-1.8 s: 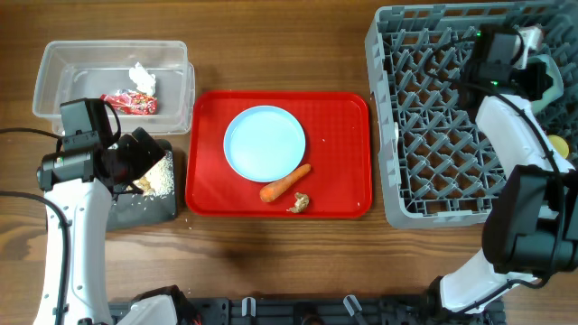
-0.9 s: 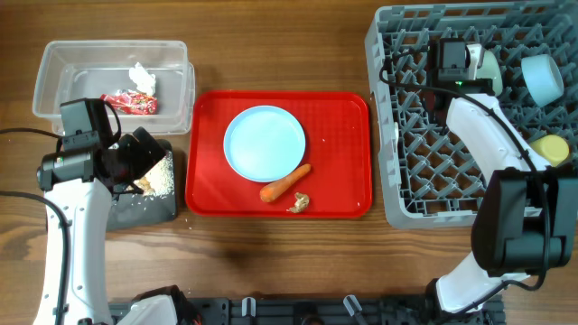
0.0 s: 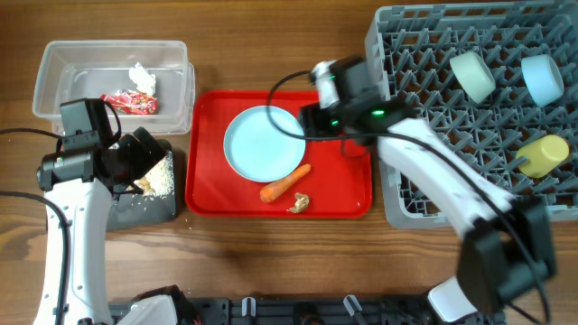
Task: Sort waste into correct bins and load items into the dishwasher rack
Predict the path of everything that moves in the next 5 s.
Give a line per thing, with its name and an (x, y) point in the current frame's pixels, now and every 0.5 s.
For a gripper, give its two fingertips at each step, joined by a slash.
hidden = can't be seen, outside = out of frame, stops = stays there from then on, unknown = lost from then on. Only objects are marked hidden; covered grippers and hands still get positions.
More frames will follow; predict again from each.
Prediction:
light blue plate: (265, 144) (265, 144) (273, 132) (393, 82) (439, 60) (423, 62) (405, 66) stops
robot's left gripper: (121, 183)/(157, 150) (121, 183)/(157, 150) (121, 183)/(157, 150) (121, 183)/(157, 150) (121, 183)/(157, 150) (122, 182)/(157, 150) (122, 182)/(158, 150) (189, 147)/(231, 138) (266, 174)/(302, 189) (261, 179)/(292, 193) (268, 182)/(286, 191)
robot's right gripper: (298, 121)/(324, 113) (299, 141)/(309, 140) (314, 125)/(314, 125) (459, 45)/(459, 45) (486, 59)/(486, 59) (428, 67)/(451, 63) (404, 73)/(440, 70) (444, 115)/(487, 132) (439, 119)/(481, 136) stops

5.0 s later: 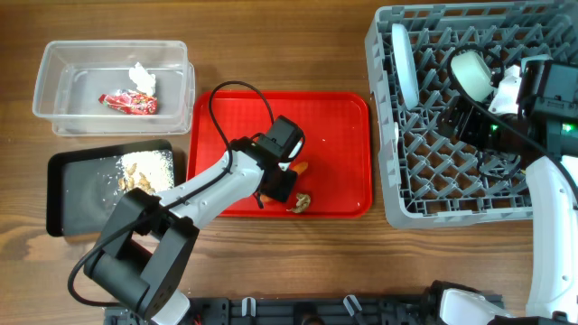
orange carrot: (283, 183) (282, 182) (217, 181) (152, 179) (88, 177) (93, 184) (99, 190) (102, 194) stops
brown food scrap: (300, 203) (300, 203) (300, 203) (300, 203) (300, 203) (300, 203) (300, 203) (300, 203) (299, 203) (292, 201) (280, 198)
robot's left gripper: (268, 182)/(286, 191) (266, 188)/(283, 196) (268, 191)/(278, 195) (180, 158)/(192, 156) (92, 183)/(99, 172) (112, 200)/(118, 191) (96, 198)/(113, 171) (207, 148)/(244, 140) (281, 191)/(314, 203) (297, 199)/(304, 202) (273, 185)/(274, 186)

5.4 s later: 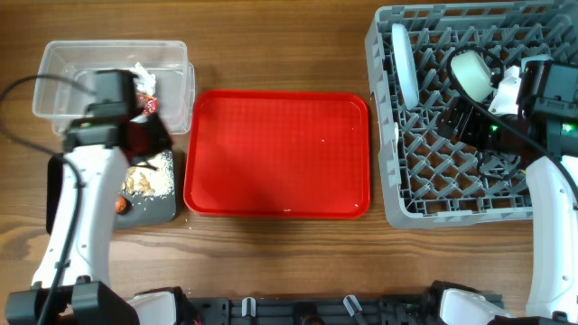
robot's left gripper: (155, 142)/(156, 142) (96, 165)/(96, 165) (102, 182)/(113, 169) (112, 135)/(134, 116) (178, 172)/(223, 165) (164, 179)/(211, 173) (157, 188)/(205, 183) stops
robot's right gripper: (438, 120)/(481, 137) (438, 120)/(481, 137) (438, 120)/(481, 137) (436, 101)/(477, 117) (403, 135)/(446, 141) (421, 159)/(471, 157) (423, 163)/(475, 160) (423, 174)/(477, 168) (416, 167)/(467, 160) (409, 166)/(457, 163) (406, 167)/(455, 162)

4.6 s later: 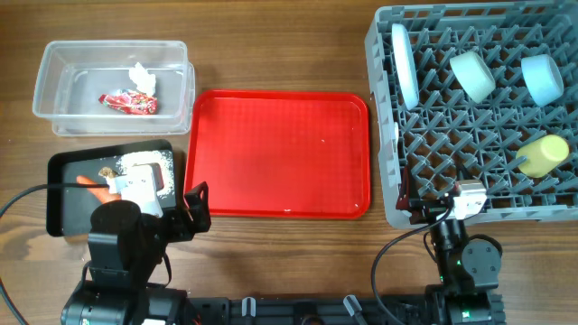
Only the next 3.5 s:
robot's left gripper: (157, 189)/(205, 184) (157, 189)/(205, 184) (157, 189)/(205, 184) (150, 199)/(197, 192) (152, 168)/(199, 168) (156, 170)/(203, 172) stops

